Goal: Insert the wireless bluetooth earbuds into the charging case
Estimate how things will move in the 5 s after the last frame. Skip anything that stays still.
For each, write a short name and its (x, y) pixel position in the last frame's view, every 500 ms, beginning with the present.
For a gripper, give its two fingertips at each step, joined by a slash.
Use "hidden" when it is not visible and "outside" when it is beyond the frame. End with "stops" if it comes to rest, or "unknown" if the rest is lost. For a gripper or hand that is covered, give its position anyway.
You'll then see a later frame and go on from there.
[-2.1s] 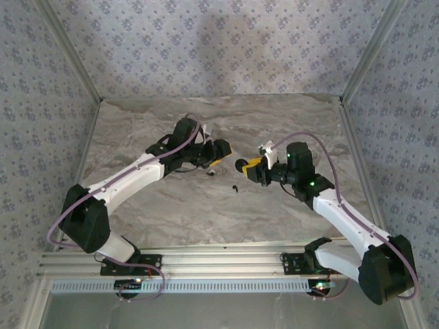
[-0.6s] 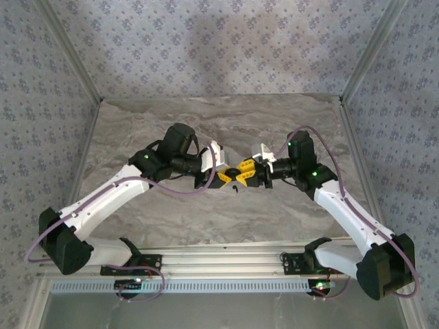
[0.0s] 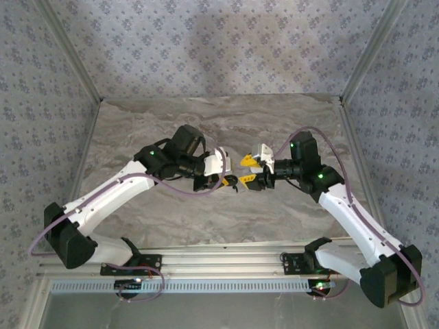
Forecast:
black charging case: (230, 181) (228, 180) (230, 178) (236, 174) (238, 169) (238, 172) (229, 179) (230, 178) (237, 173) stops
robot's left gripper: (226, 178)/(226, 182) (223, 181)/(223, 185) (225, 179)/(225, 183) (226, 171)/(227, 184) (235, 166)/(236, 176) (234, 171)/(234, 176) (226, 180)/(226, 184) (225, 181)/(225, 185) (225, 171)/(226, 184) (233, 165)/(234, 178) (235, 168)/(235, 174)
robot's right gripper: (239, 179)/(241, 165) (233, 185)/(234, 171) (230, 184)/(230, 178) (242, 175)/(243, 172) (242, 173)/(243, 169) (242, 177)/(243, 166) (237, 184)/(239, 170) (232, 186)/(233, 177) (241, 177)/(242, 173) (243, 173)/(243, 169) (242, 173)/(242, 169)

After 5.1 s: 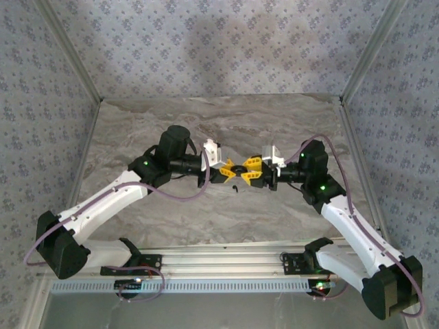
black charging case: (238, 170) (234, 174) (229, 178) (231, 175) (235, 172) (235, 171) (235, 172) (231, 173) (222, 173) (214, 173) (207, 172)
robot's left gripper: (234, 169)/(234, 174) (224, 173)/(224, 178) (225, 176)/(225, 181) (226, 170)/(227, 182) (231, 168)/(231, 179) (232, 171)/(232, 178) (231, 173)/(231, 177) (230, 174)/(230, 178) (214, 174)/(215, 177) (207, 178)/(209, 180) (205, 176)/(207, 178)
robot's right gripper: (241, 175)/(242, 168) (240, 180)/(242, 166) (231, 183)/(232, 171) (234, 177)/(234, 174) (238, 176)/(238, 173) (237, 175)/(237, 172) (238, 174)/(239, 162) (242, 166)/(244, 155) (245, 159)/(251, 153) (242, 169)/(250, 167) (233, 177)/(241, 175)

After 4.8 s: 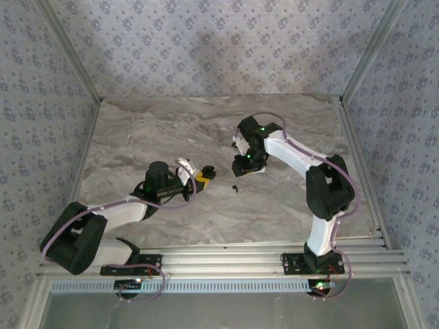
black charging case: (209, 173) (206, 171) (204, 169) (204, 169) (204, 170) (206, 171) (216, 171) (221, 170) (222, 169) stops
black earbud: (235, 188) (235, 188) (235, 188) (235, 188) (237, 188) (241, 187) (246, 173) (236, 172) (227, 169) (223, 166) (222, 165)
robot's left gripper: (206, 177)/(208, 179) (203, 175)/(205, 177) (202, 174)/(203, 176) (202, 174)/(203, 177) (202, 175)/(203, 177) (203, 176)/(205, 178) (213, 175)/(215, 177) (219, 173)/(220, 176) (219, 172)/(220, 175) stops
robot's right gripper: (237, 175)/(245, 173) (232, 183)/(240, 180) (231, 186)/(239, 184) (232, 188)/(239, 186) (234, 187)/(239, 186) (238, 184)/(242, 183) (238, 164)/(242, 162) (230, 162)/(233, 160) (224, 162)/(227, 159) (222, 161)/(224, 158) (221, 160)/(224, 158)

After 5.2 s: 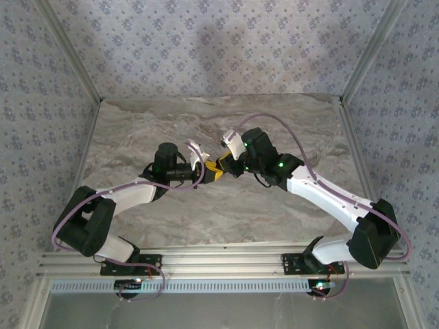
robot's right gripper: (221, 160)/(224, 158) (222, 161)/(225, 158) (220, 164)/(228, 157) (223, 155)/(236, 147) (223, 159)/(236, 154) (221, 163)/(234, 159) (225, 161)/(238, 157) (225, 160)/(236, 157) (230, 154)/(239, 151) (229, 156)/(236, 154) (228, 158)/(234, 157)

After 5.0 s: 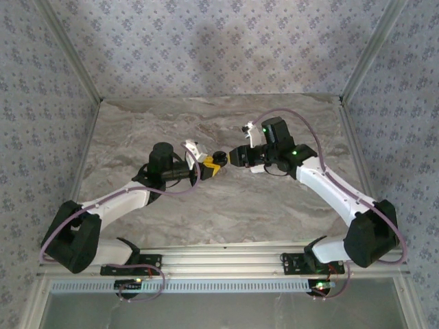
black charging case: (219, 159) (219, 159) (219, 159) (219, 159) (219, 159) (218, 158) (191, 151) (173, 150) stops
black earbud: (222, 160) (222, 160) (222, 160) (222, 160) (222, 160) (221, 159) (193, 150) (176, 148) stops
robot's left gripper: (217, 163)/(218, 166) (217, 164)/(218, 166) (217, 164)/(218, 167) (217, 164)/(218, 167) (217, 164)/(218, 166) (215, 163)/(217, 165) (189, 156)/(191, 157) (171, 153)/(173, 153) stops
robot's right gripper: (228, 158)/(234, 157) (227, 158)/(233, 158) (228, 156)/(236, 154) (226, 160)/(233, 158) (226, 160)/(232, 159) (227, 155)/(235, 154) (222, 154)/(232, 154) (212, 167)/(221, 167) (210, 173)/(218, 173) stops

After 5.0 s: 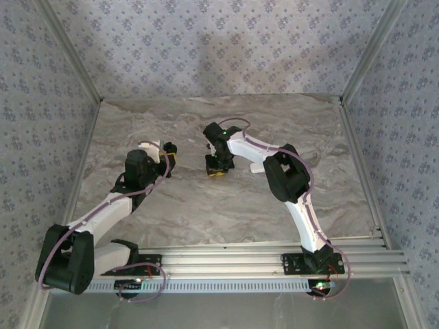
black charging case: (170, 149) (172, 150) (172, 151) (173, 150) (173, 150) (173, 150) (173, 150) (173, 150) (176, 151) (205, 147) (224, 150)
black earbud: (173, 147) (175, 149) (175, 149) (175, 149) (176, 149) (176, 149) (176, 149) (176, 149) (178, 149) (208, 147) (226, 151)
black earbud: (212, 175) (222, 183) (232, 189) (237, 191) (239, 191) (239, 191) (239, 191) (243, 190) (246, 181) hidden hidden
robot's left gripper: (170, 155)/(173, 155) (172, 156)/(174, 156) (173, 156)/(175, 157) (173, 156)/(176, 156) (173, 156)/(176, 156) (173, 156)/(176, 156) (173, 156)/(176, 156) (173, 156)/(176, 156) (175, 157)/(178, 157) (203, 153)/(206, 154) (224, 156)/(226, 158)
robot's right gripper: (212, 174)/(217, 174) (223, 184)/(228, 183) (233, 185)/(240, 183) (234, 181)/(243, 178) (234, 190)/(241, 183) (233, 190)/(239, 184) (236, 193)/(241, 188) (238, 190)/(242, 187) (242, 180)/(247, 179) (245, 156)/(250, 156) (239, 143)/(243, 142)

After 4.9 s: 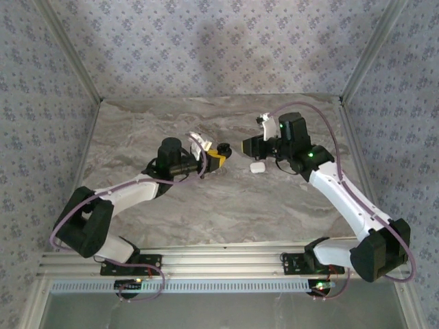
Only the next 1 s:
robot's right gripper: (242, 144)/(246, 143) (228, 143)/(231, 142) (226, 147)/(229, 144)

